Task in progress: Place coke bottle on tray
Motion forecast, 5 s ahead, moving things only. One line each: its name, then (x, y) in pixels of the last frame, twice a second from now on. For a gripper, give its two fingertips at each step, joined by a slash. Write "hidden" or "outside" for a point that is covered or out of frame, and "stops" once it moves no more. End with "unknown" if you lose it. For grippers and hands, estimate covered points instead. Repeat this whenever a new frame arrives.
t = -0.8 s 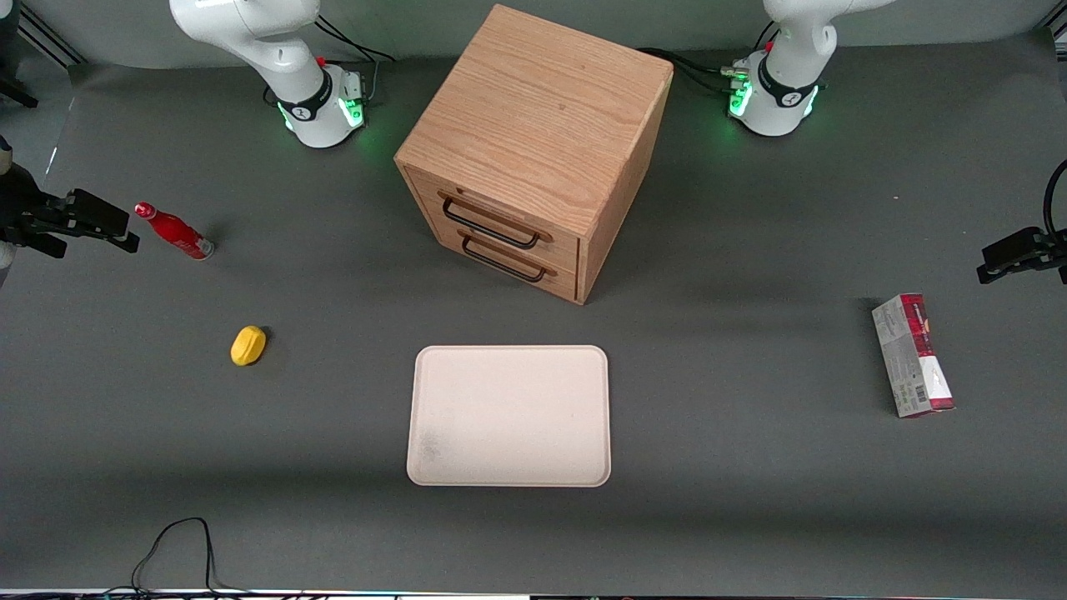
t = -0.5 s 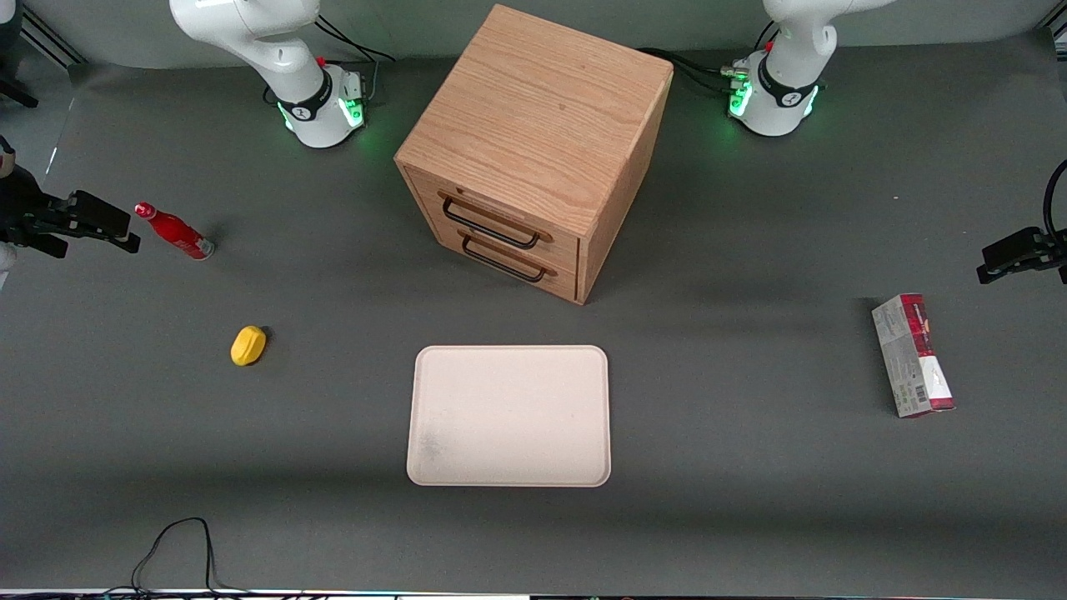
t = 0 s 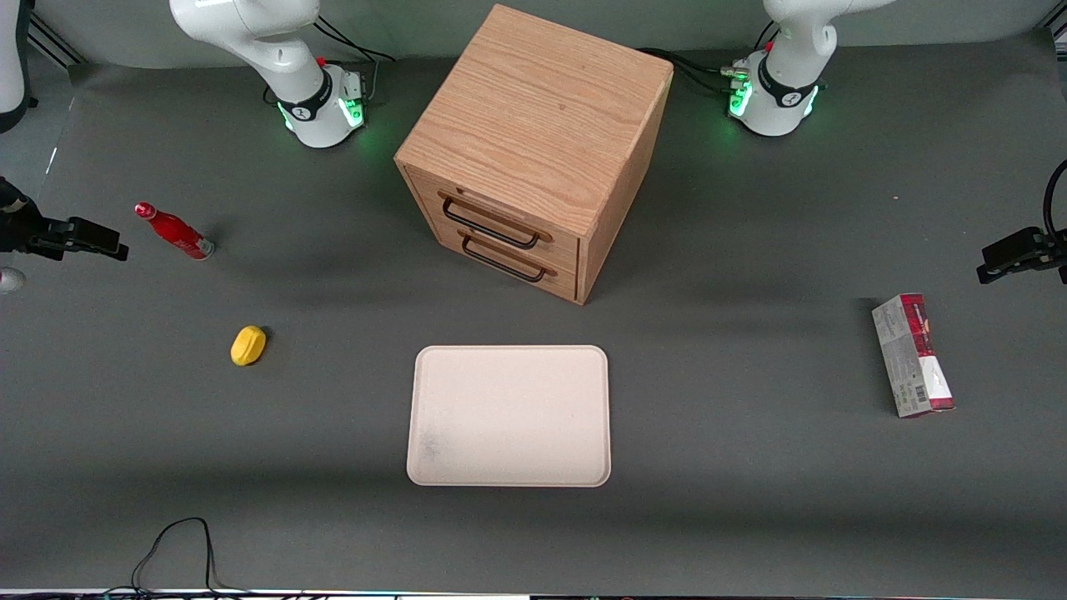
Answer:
red coke bottle: (177, 232) (177, 232) (177, 232) (177, 232) (177, 232) (169, 238) (150, 256) (127, 286) (176, 328) (320, 388) (405, 436)
gripper: (65, 254)/(123, 254) (84, 232)/(128, 226) (135, 235)/(174, 227) (128, 224)/(167, 216) (132, 222)/(169, 215) (149, 223)/(164, 220) (126, 241)/(143, 239) (82, 276)/(101, 274) (113, 304)/(137, 301) (292, 376)/(317, 375) (387, 429)/(408, 429)

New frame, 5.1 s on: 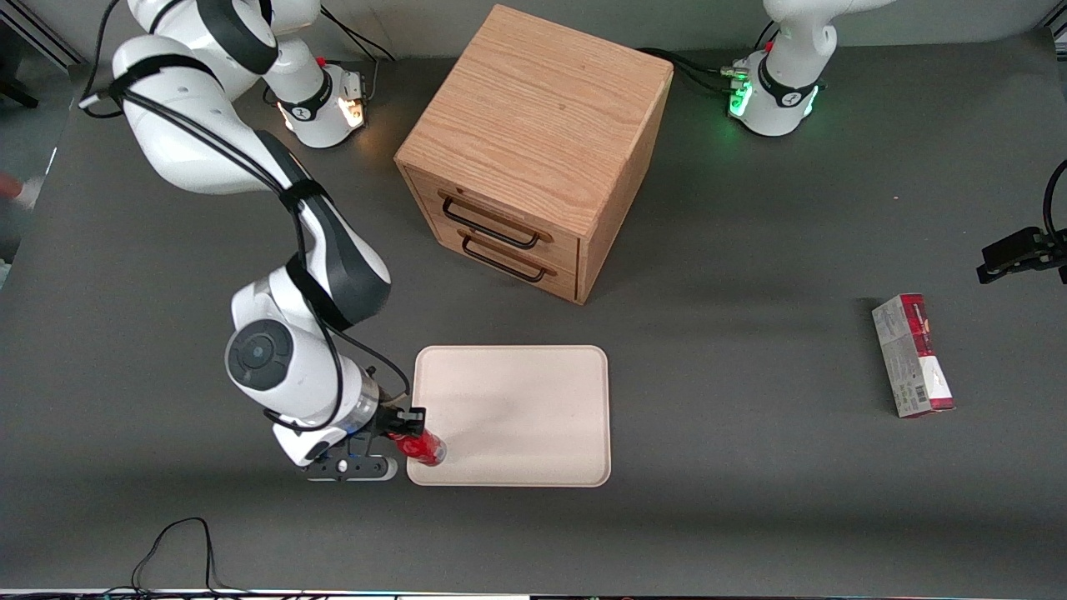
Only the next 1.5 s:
gripper: (396, 434)/(416, 433) (399, 435)/(427, 434) (357, 436)/(410, 437) (240, 375)/(300, 369)

